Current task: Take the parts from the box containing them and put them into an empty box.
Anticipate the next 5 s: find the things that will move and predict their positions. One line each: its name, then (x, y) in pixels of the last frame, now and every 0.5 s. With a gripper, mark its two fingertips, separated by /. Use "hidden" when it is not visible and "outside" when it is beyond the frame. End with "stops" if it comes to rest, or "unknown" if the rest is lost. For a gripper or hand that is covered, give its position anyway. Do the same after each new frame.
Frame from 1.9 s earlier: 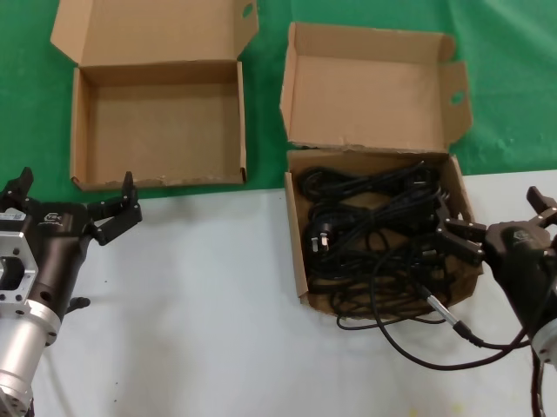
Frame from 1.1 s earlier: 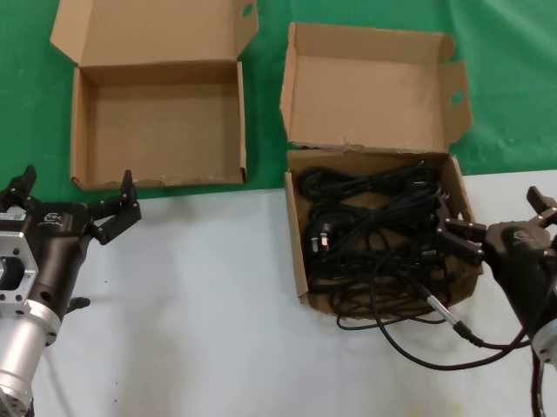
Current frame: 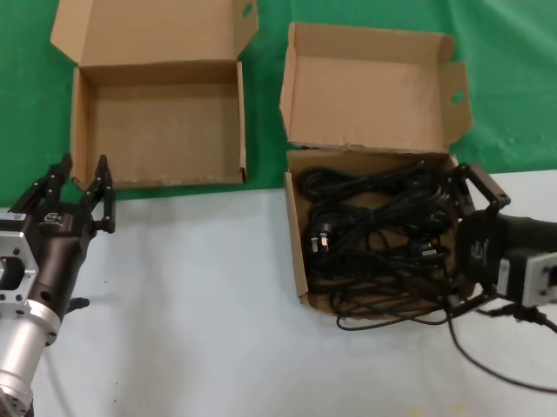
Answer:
bundled black power cable: (373, 223) (373, 223) (373, 223) (373, 223) (372, 219) (333, 189) (270, 142) (208, 96) (184, 85) (186, 95) (186, 95)
robot's left gripper: (65, 158)/(103, 159) (79, 156)/(91, 157) stops
robot's right gripper: (410, 283)/(418, 185) (420, 268)/(397, 181) (392, 253)/(369, 184) (378, 236)/(363, 196) (369, 230)/(363, 215) (365, 173)/(360, 161) (281, 101)/(276, 88) (192, 89)/(186, 77) (183, 82)/(174, 63) (253, 51)/outside (292, 78)/outside

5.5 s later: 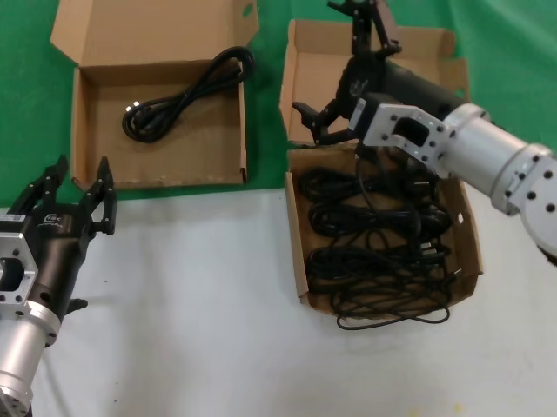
robot's left gripper: (71, 158)/(96, 159) (51, 163)/(110, 165) (35, 169)/(119, 172) (26, 174)/(123, 177) stops
robot's right gripper: (295, 107)/(326, 12) (311, 126)/(370, 43) (343, 146)/(420, 85) (387, 172)/(474, 136) (427, 197)/(517, 181) stops

